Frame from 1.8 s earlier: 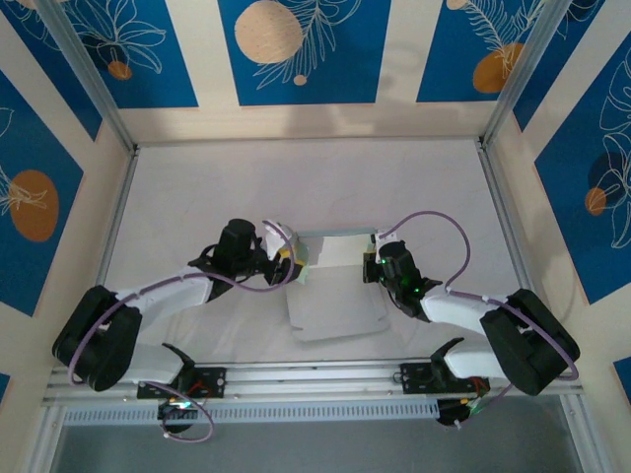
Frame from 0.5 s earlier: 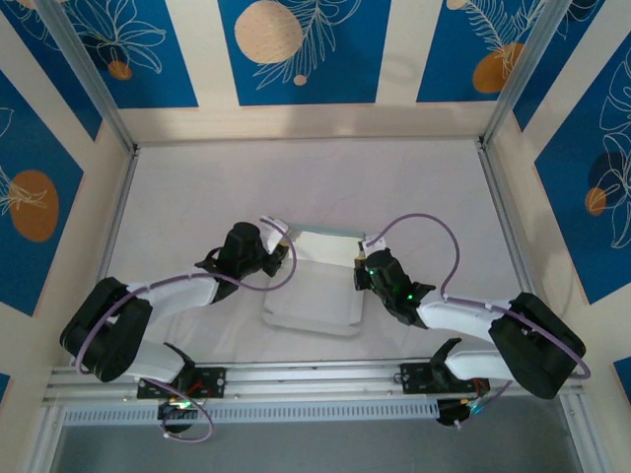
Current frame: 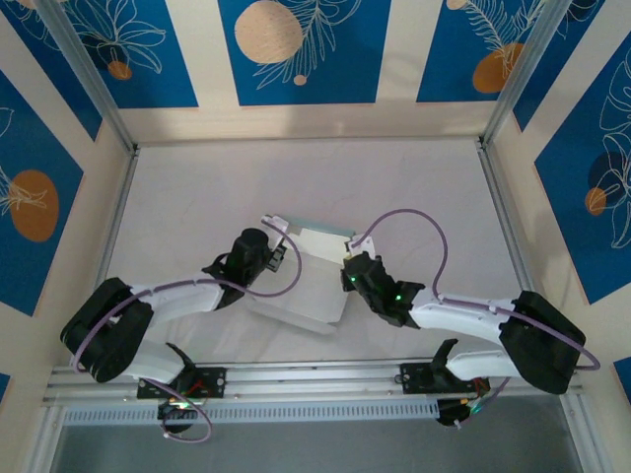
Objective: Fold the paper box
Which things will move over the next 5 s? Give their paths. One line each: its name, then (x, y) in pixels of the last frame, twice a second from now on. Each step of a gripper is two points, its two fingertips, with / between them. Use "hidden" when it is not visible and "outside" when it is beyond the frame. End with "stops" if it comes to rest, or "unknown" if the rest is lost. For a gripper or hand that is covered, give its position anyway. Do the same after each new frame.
mint and white paper box: (307, 273) (307, 275) (310, 275) (319, 274) (323, 277) (331, 281) stops
robot's left gripper: (279, 234)/(280, 234) (274, 229)/(275, 230) (281, 240)/(281, 240) (288, 239)/(288, 239) (292, 240)/(293, 240) (299, 246)/(299, 246) (303, 247)/(303, 247) stops
robot's right gripper: (350, 258)/(351, 258) (346, 252)/(347, 251) (342, 260)/(354, 257) (338, 256)/(364, 243) (345, 266)/(363, 253) (359, 246)/(366, 243) (316, 216)/(318, 217) (306, 233)/(307, 234) (303, 242)/(303, 242) (302, 243)/(303, 243) (317, 214)/(329, 219)

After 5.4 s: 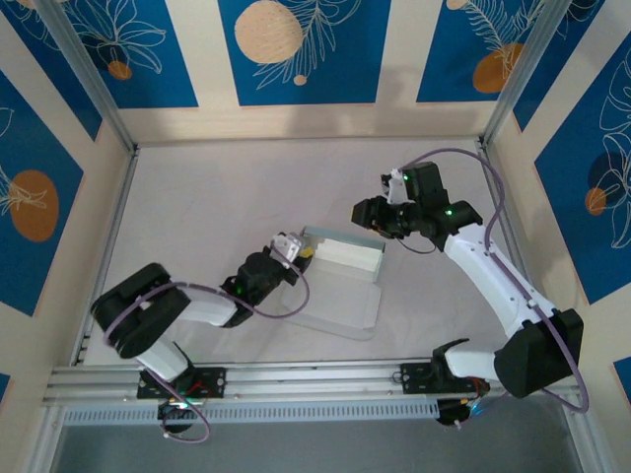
mint and white paper box: (334, 283) (334, 283) (333, 283) (326, 286) (317, 288) (314, 290) (317, 292) (312, 292) (298, 289) (291, 288) (292, 288)
robot's left gripper: (297, 239)/(310, 248) (280, 215)/(297, 223) (272, 235)/(285, 241) (293, 239)/(302, 246) (304, 239)/(307, 243) (305, 240)/(305, 240) (307, 243)/(307, 244) stops
robot's right gripper: (351, 217)/(362, 223) (365, 234)/(378, 238) (336, 231)/(347, 230) (331, 237)/(341, 236) (326, 242)/(335, 240) (322, 245)/(330, 243) (340, 210)/(353, 213) (322, 245)/(331, 249) (319, 247)/(328, 251) stops

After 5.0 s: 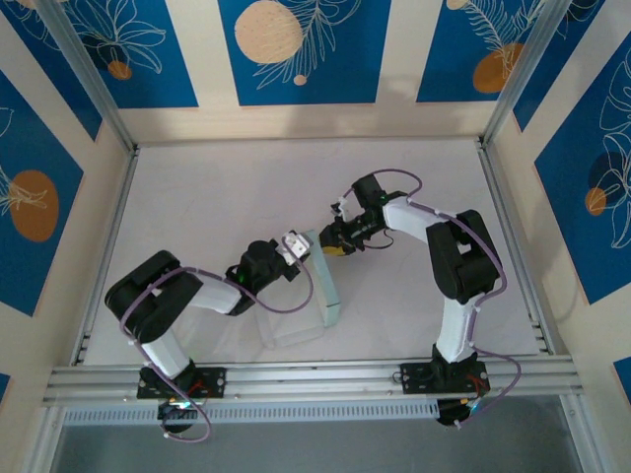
mint and white paper box: (292, 288) (294, 286) (286, 282) (277, 277) (276, 275) (294, 285) (301, 287) (293, 283) (282, 278) (282, 279) (307, 287)
robot's left gripper: (305, 240)/(309, 245) (297, 235)/(303, 241) (291, 231)/(300, 242) (302, 230)/(310, 242) (308, 236)/(308, 237) (307, 240)/(307, 240) (304, 239)/(304, 239) (300, 235)/(300, 235) (296, 231)/(296, 231) (295, 233)/(295, 233) (300, 241)/(300, 241)
robot's right gripper: (318, 248)/(324, 251) (319, 243)/(325, 245) (318, 243)/(324, 246) (316, 245)/(321, 247) (314, 245)/(318, 247) (316, 239)/(325, 243) (320, 250)/(326, 254) (310, 249)/(315, 253) (304, 246)/(309, 250) (304, 247)/(309, 252) (323, 221)/(335, 227)

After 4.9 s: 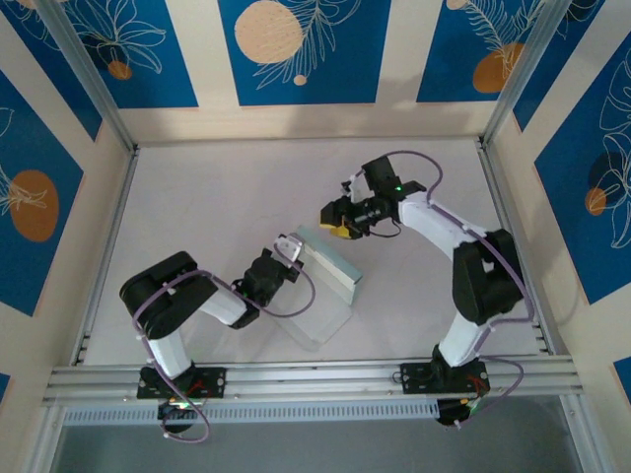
mint and white paper box: (307, 287) (310, 289) (313, 292) (314, 286) (315, 286) (315, 285) (315, 286) (316, 287) (314, 285) (313, 282) (321, 286)
robot's left gripper: (298, 240)/(298, 240) (305, 243)/(305, 243) (306, 244)/(306, 244) (308, 240)/(308, 240) (308, 239)/(310, 240) (304, 237)/(304, 237) (307, 236)/(307, 236) (310, 238)/(310, 238) (307, 236)/(307, 236) (303, 229)/(303, 229) (312, 237)/(313, 238)
robot's right gripper: (319, 225)/(330, 232) (313, 229)/(321, 232) (323, 223)/(331, 228) (314, 239)/(321, 244) (312, 239)/(319, 243) (310, 237)/(317, 242) (316, 237)/(324, 243) (319, 240)/(327, 246) (315, 239)/(321, 244) (309, 231)/(315, 237) (322, 232)/(336, 242)

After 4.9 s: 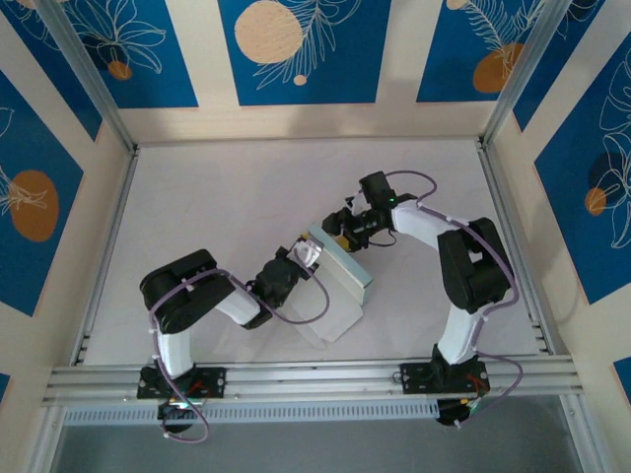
mint and white paper box: (318, 285) (331, 293) (330, 294) (329, 294) (322, 297) stops
robot's left gripper: (311, 235)/(311, 235) (307, 243)/(320, 253) (290, 229)/(309, 241) (286, 214)/(305, 221) (289, 226)/(305, 231) (280, 219)/(297, 223) (297, 218)/(314, 224) (301, 229)/(315, 234) (298, 235)/(309, 239) (302, 237)/(312, 241) (305, 238)/(312, 241)
robot's right gripper: (319, 235)/(331, 245) (336, 223)/(351, 232) (339, 222)/(354, 227) (326, 245)/(342, 243) (321, 257)/(336, 251) (319, 241)/(339, 235) (330, 231)/(350, 229) (332, 230)/(352, 229) (328, 240)/(346, 239) (320, 260)/(336, 256) (320, 263)/(336, 259)

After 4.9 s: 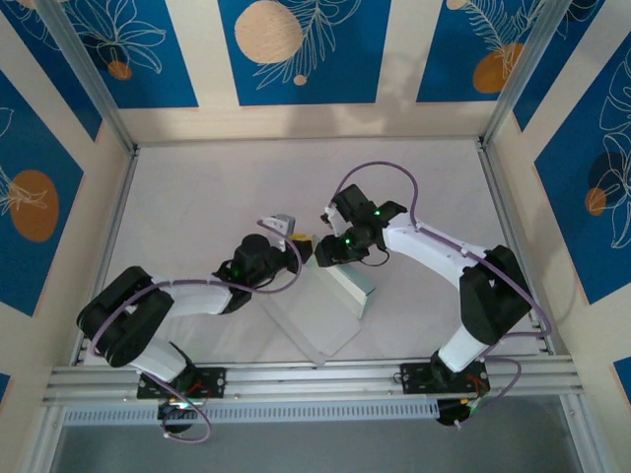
mint and white paper box: (318, 300) (323, 305) (323, 305) (323, 305) (323, 305) (323, 302) (320, 302) (318, 302) (316, 301) (312, 301) (297, 295)
robot's left gripper: (306, 238)/(313, 241) (288, 236)/(310, 248) (295, 242)/(312, 264) (304, 247)/(318, 268) (310, 247)/(319, 261) (312, 247)/(317, 254) (313, 246)/(318, 253) (311, 247)/(316, 254) (311, 249)/(315, 254) (314, 251)/(314, 251) (312, 248)/(312, 248)
robot's right gripper: (320, 262)/(335, 259) (327, 243)/(345, 243) (334, 231)/(350, 234) (336, 234)/(350, 239) (333, 236)/(345, 241) (331, 240)/(344, 245) (331, 248)/(344, 253) (331, 249)/(344, 254) (330, 252)/(343, 257) (332, 254)/(345, 260) (320, 263)/(332, 268)

